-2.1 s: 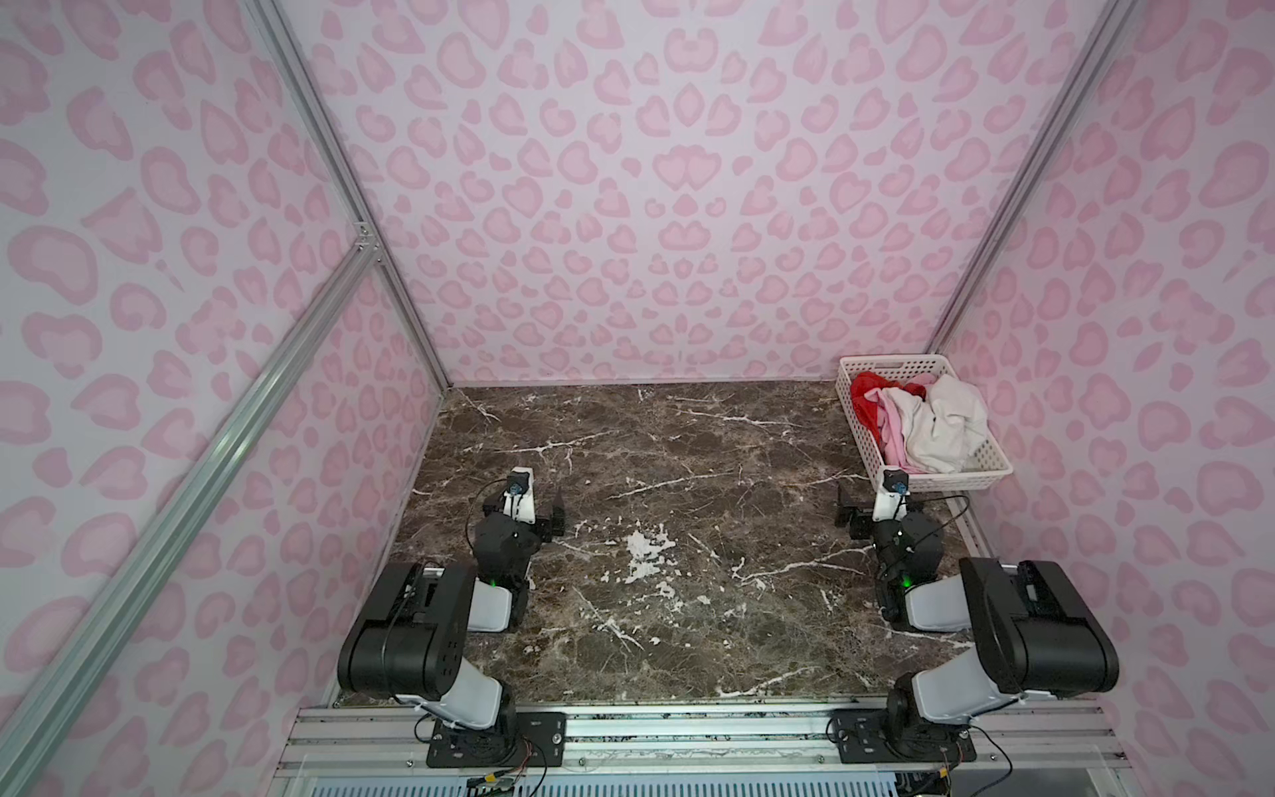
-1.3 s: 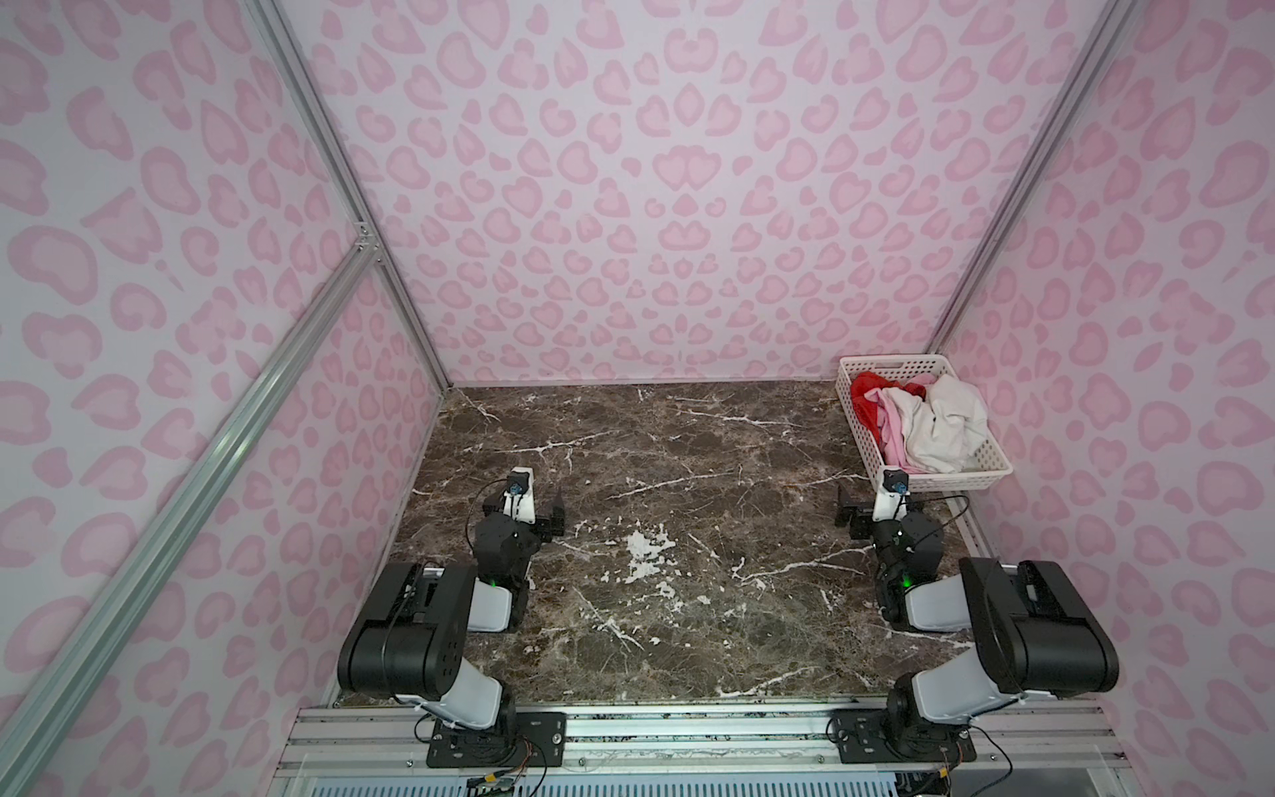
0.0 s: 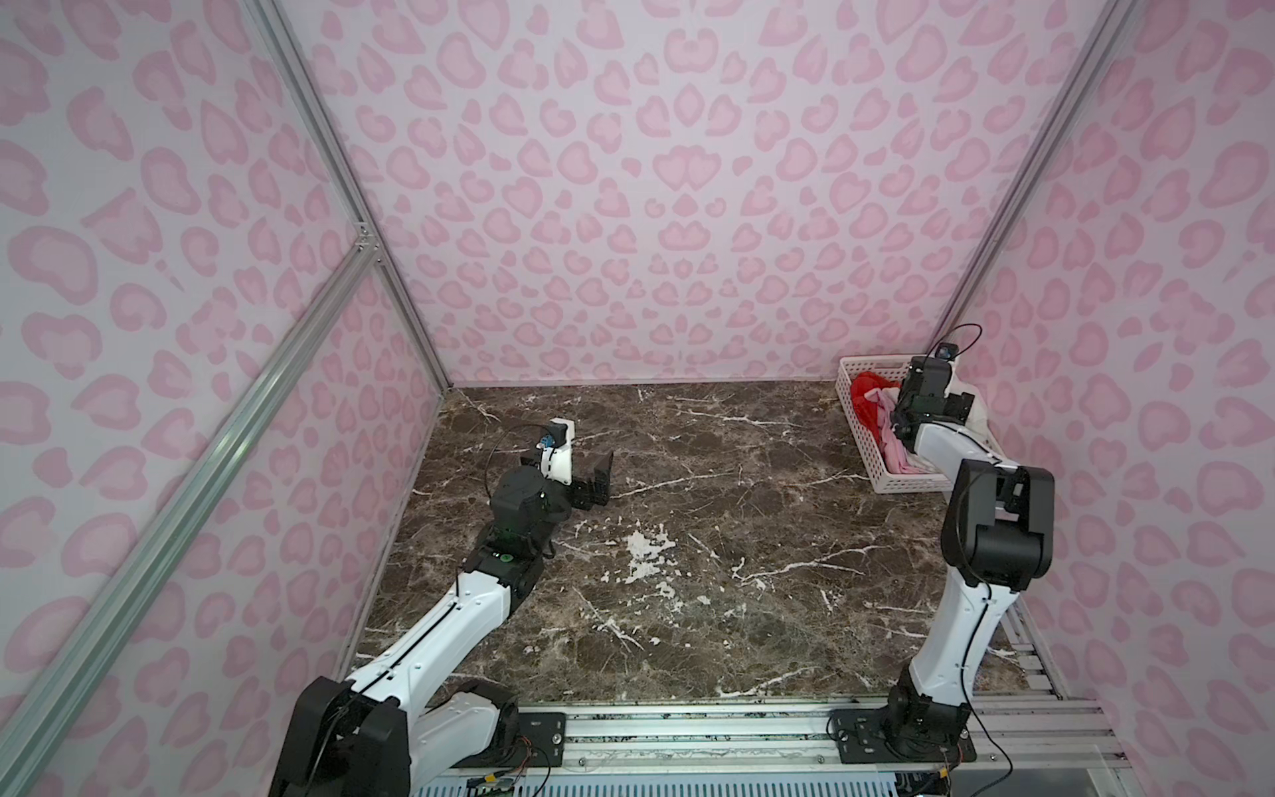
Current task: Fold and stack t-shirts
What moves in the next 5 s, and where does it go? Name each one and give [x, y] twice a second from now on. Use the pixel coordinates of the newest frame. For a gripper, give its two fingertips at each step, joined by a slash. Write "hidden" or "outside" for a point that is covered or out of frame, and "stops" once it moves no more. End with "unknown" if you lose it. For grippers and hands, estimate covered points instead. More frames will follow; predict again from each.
white printed t-shirt: [944, 424] [939, 426] [852, 396] [729, 384] [711, 417] [720, 459] [719, 476] [713, 475] [701, 471] [685, 466] [676, 466]
robot's left gripper: [562, 442]/[611, 453] [565, 452]/[612, 464] [567, 455]/[614, 467] [561, 450]/[609, 461] [573, 461]/[619, 471] [630, 460]/[660, 466] [636, 473]/[659, 476] [646, 477]/[647, 477] [639, 415]/[640, 415] [622, 441]/[622, 442] [591, 461]/[592, 461]
robot's right gripper: [926, 390]/[965, 400] [933, 406]/[935, 407] [860, 337]/[862, 338] [779, 287]/[782, 287] [806, 423]/[826, 421] [776, 466]/[793, 463] [788, 469]/[807, 465] [786, 469]/[804, 466] [722, 507]/[737, 500] [654, 529]/[667, 520] [647, 521]/[661, 510]

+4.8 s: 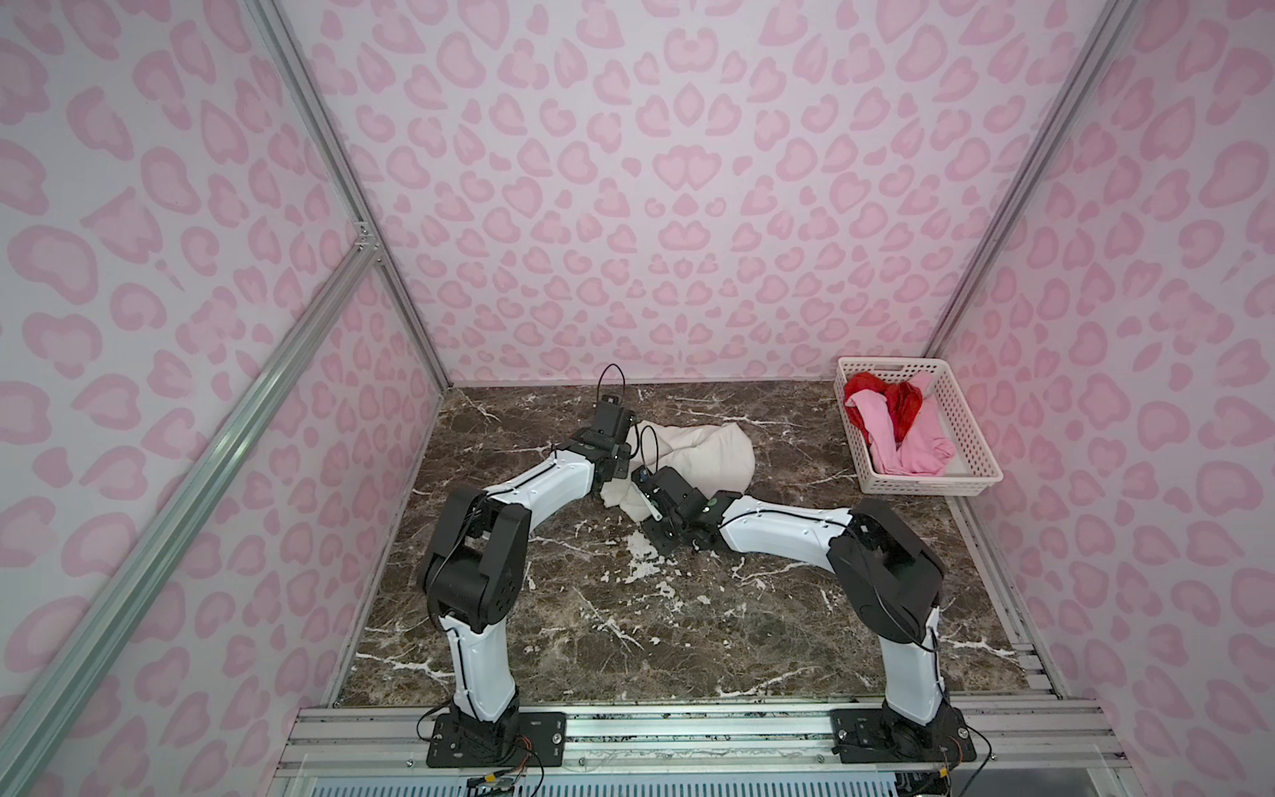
white printed t-shirt: [681, 466] [668, 466] [662, 469] [663, 467] [663, 466] [660, 468] [674, 492] [681, 492] [675, 525] [670, 534] [668, 534]
robot's left gripper: [603, 454]/[604, 454] [577, 469]/[578, 469] [580, 470]/[581, 470] [576, 472]/[577, 472] [576, 479]/[577, 479] [574, 462]/[575, 462] [543, 432]/[545, 431] [475, 432]/[480, 431] [502, 492]/[504, 491] [522, 499]/[537, 496] [526, 512]/[546, 507]
robot's right gripper: [652, 528]/[664, 518] [639, 516]/[653, 505] [661, 504]/[661, 503] [634, 524]/[646, 514] [628, 528]/[634, 523] [676, 465]/[676, 465] [805, 422]/[805, 422] [875, 417]/[876, 417] [823, 442]/[824, 442] [795, 451]/[796, 451] [782, 451]/[795, 448]

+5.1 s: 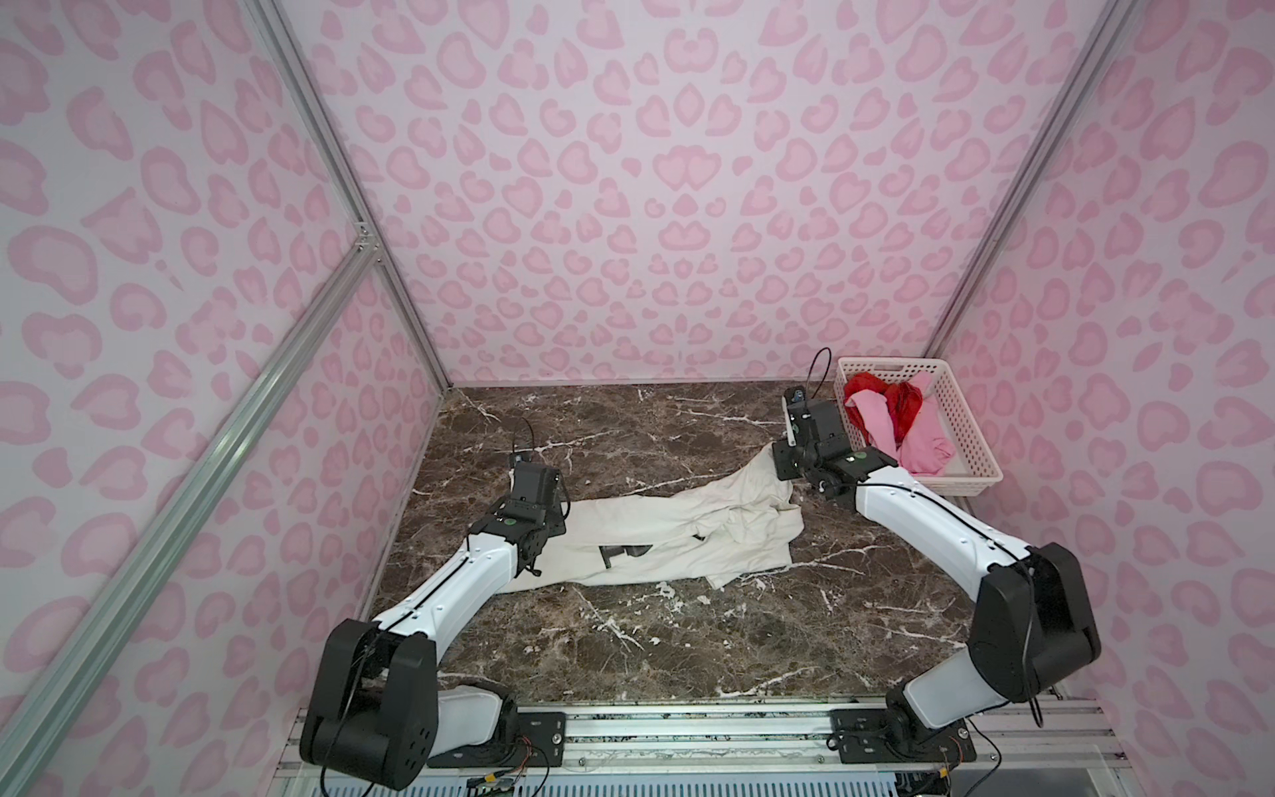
white printed t-shirt: [667, 534] [665, 534] [665, 534] [665, 534] [665, 534] [664, 532] [663, 532] [650, 529] stops
robot's left gripper: [525, 514]/[545, 510] [507, 529]/[524, 521] [484, 540]/[500, 529] [484, 547]/[501, 534] [491, 541]/[501, 532] [491, 529]/[491, 529] [489, 518]/[493, 515] [488, 492]/[489, 491] [487, 463]/[487, 463] stops
robot's right gripper: [783, 448]/[799, 446] [780, 464]/[804, 459] [769, 473]/[792, 468] [768, 471]/[790, 466] [769, 470]/[792, 465] [765, 474]/[787, 468] [760, 480]/[783, 473] [760, 489]/[782, 483] [750, 532]/[770, 525] [757, 534]/[778, 528] [770, 513]/[771, 513]

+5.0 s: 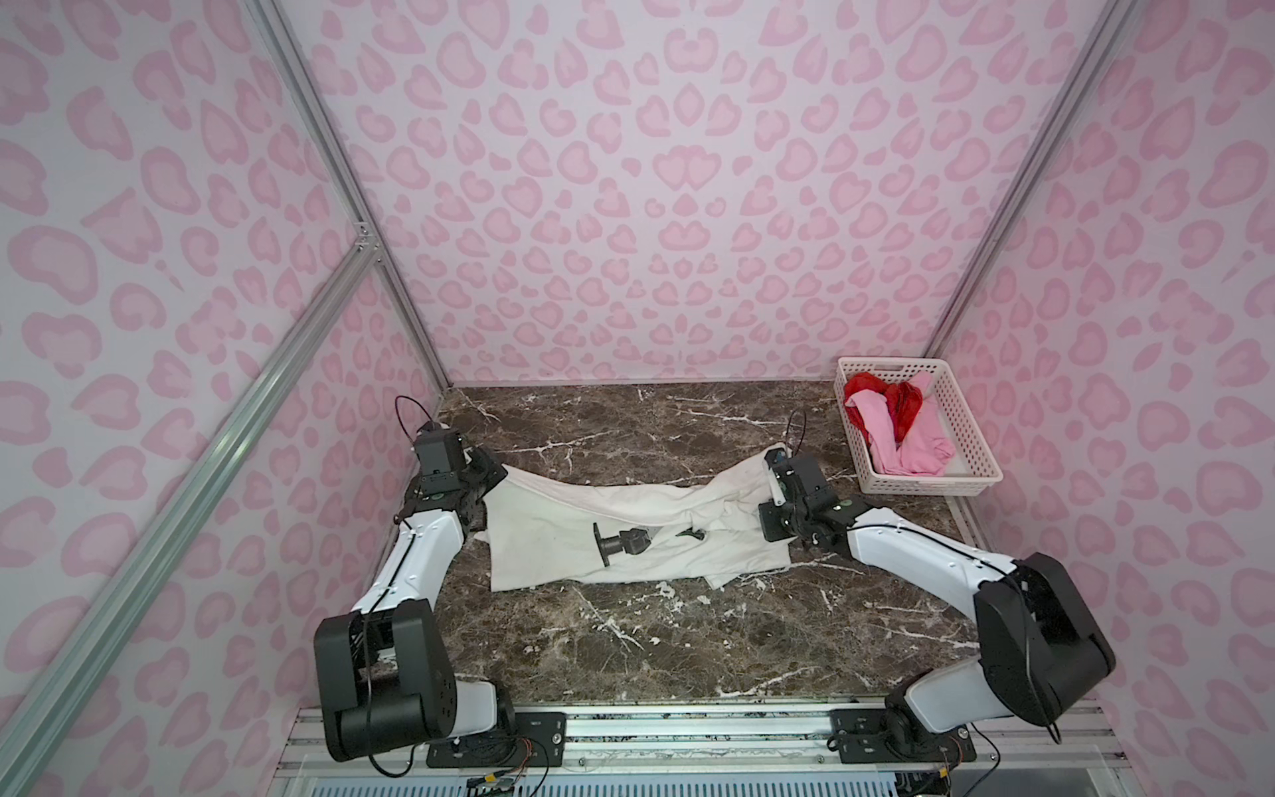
white printed t-shirt: [641, 528] [637, 510] [681, 508] [724, 525] [683, 536] [647, 547] [647, 554] [647, 560] stops
robot's left gripper: [489, 463]/[490, 463] [477, 430]/[477, 429] [411, 374]/[412, 374] [339, 373]/[340, 373] [450, 437]/[450, 437] [494, 423]/[494, 423] [489, 441]/[489, 441] [486, 471]/[486, 471] [490, 493]/[490, 493] [492, 512]/[492, 512] [492, 515]/[492, 515]
robot's right gripper: [770, 513]/[771, 513] [792, 421]/[792, 421] [958, 379]/[959, 379] [1099, 337]/[1099, 337] [815, 378]/[816, 378] [764, 365]/[764, 364] [769, 391]/[769, 391] [782, 431]/[782, 431] [783, 446]/[783, 445] [787, 453]/[787, 453] [785, 461]/[785, 461]

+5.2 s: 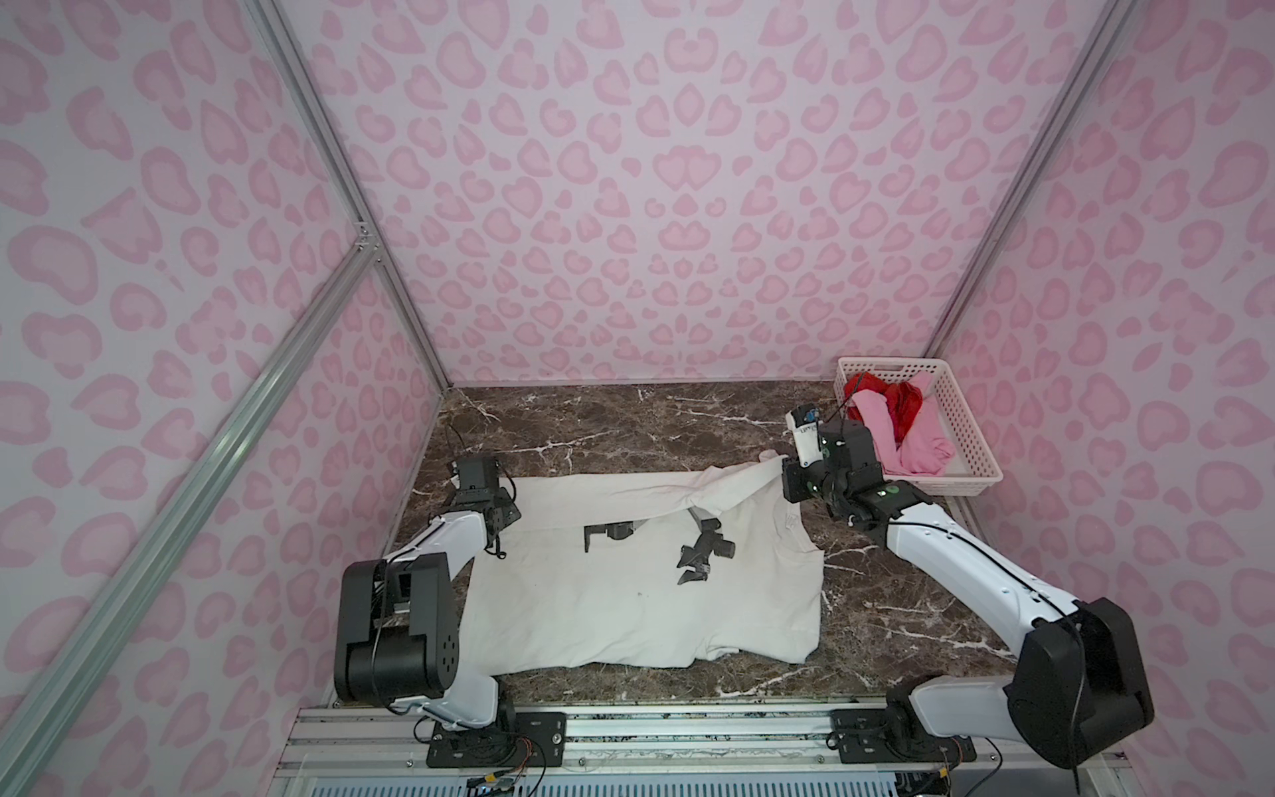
white printed t-shirt: [647, 566] [647, 566] [647, 566] [647, 566] [647, 566] [650, 563] [654, 559] [657, 556] [657, 556] [657, 556] [662, 522]
robot's left gripper: [487, 516]/[496, 511] [501, 495]/[512, 489] [592, 504]/[604, 501] [650, 498]/[662, 495] [622, 475]/[634, 471] [616, 486]/[628, 483] [618, 481]/[630, 477] [594, 471]/[607, 467] [559, 504]/[574, 500] [561, 509]/[576, 505] [564, 485]/[576, 481]
robot's right gripper: [785, 462]/[785, 462] [785, 482]/[786, 482] [785, 508]/[793, 506] [794, 495]/[805, 493] [791, 475]/[799, 475] [786, 469]/[794, 468] [805, 464]/[805, 464] [805, 460]/[809, 460] [779, 475]/[788, 474] stops

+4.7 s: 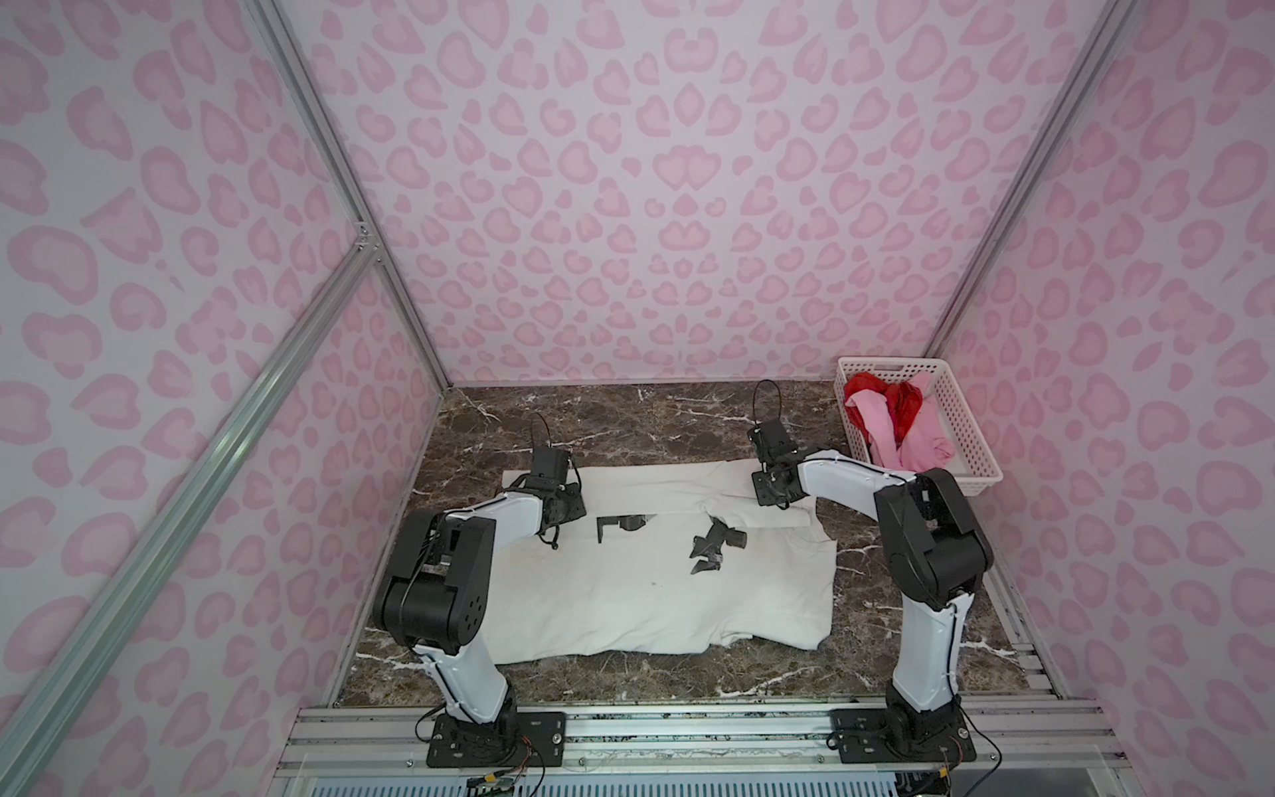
white printed t-shirt: [657, 556] [665, 500] [667, 480] stops
robot's left gripper: [560, 509]/[573, 505] [573, 459]/[585, 456] [574, 438]/[587, 433] [599, 517]/[614, 514] [597, 527]/[612, 525] [595, 531]/[611, 528] [593, 531]/[608, 528] [584, 530]/[599, 527] [578, 540]/[595, 537] stops
robot's right gripper: [774, 490]/[784, 488] [775, 448]/[783, 448] [772, 435]/[782, 434] [779, 522]/[792, 521] [806, 552]/[820, 554] [799, 545]/[812, 547] [799, 539]/[799, 539] [805, 513]/[806, 513] [767, 548]/[779, 548] [742, 547]/[752, 547] [742, 536]/[742, 536]

